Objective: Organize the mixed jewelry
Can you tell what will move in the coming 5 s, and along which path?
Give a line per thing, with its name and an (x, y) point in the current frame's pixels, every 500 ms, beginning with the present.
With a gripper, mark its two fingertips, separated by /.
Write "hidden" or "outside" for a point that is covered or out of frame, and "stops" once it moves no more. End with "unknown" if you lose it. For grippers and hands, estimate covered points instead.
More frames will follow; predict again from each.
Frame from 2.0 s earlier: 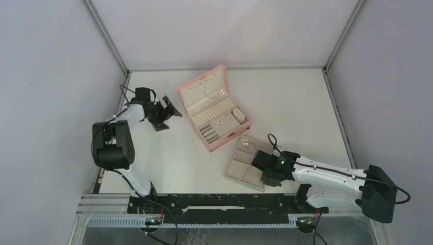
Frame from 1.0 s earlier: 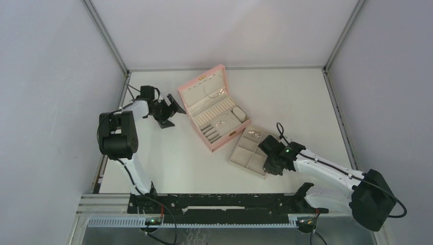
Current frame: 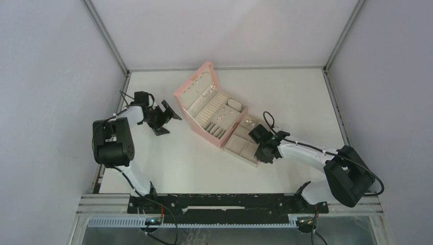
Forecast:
beige compartment tray: (248, 139) (245, 139) (244, 138) (242, 136) (236, 131) (234, 129) (233, 129) (233, 129) (230, 127) (226, 124) (223, 122)
robot's left gripper: (170, 131)/(181, 119) (169, 132)/(180, 120) (169, 131)/(179, 119) (168, 131)/(179, 119) (168, 131)/(179, 119) (166, 124)/(177, 112) (159, 106)/(170, 95) (162, 98)/(173, 87) (172, 96)/(183, 85) stops
robot's right gripper: (260, 160)/(260, 160) (255, 159)/(255, 159) (257, 158)/(257, 158) (255, 156)/(255, 156) (249, 152)/(249, 152) (241, 136)/(251, 140) (253, 135)/(262, 135) (256, 142)/(262, 139) (252, 140)/(257, 135) (239, 127)/(245, 121) (247, 132)/(252, 130)

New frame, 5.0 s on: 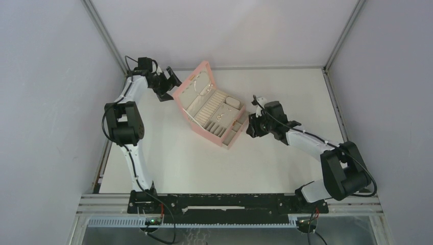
pink jewelry box: (209, 105) (209, 105) (208, 105) (208, 105) (214, 109) (217, 113) stops
robot's left gripper: (174, 98)/(185, 87) (175, 99)/(185, 88) (182, 99)/(193, 90) (181, 96)/(193, 86) (182, 93)/(194, 84) (207, 99)/(221, 94) (176, 91)/(191, 83) (174, 100)/(189, 92) (173, 100)/(188, 92) (170, 94)/(186, 86) (154, 84)/(172, 79)
robot's right gripper: (247, 131)/(252, 129) (239, 130)/(239, 130) (238, 127)/(238, 127) (240, 124)/(240, 124) (247, 118)/(247, 118) (262, 106)/(264, 106) (235, 101)/(236, 101) (232, 119)/(232, 119) (230, 98)/(231, 98) (235, 93)/(239, 93) (294, 69)/(311, 76)

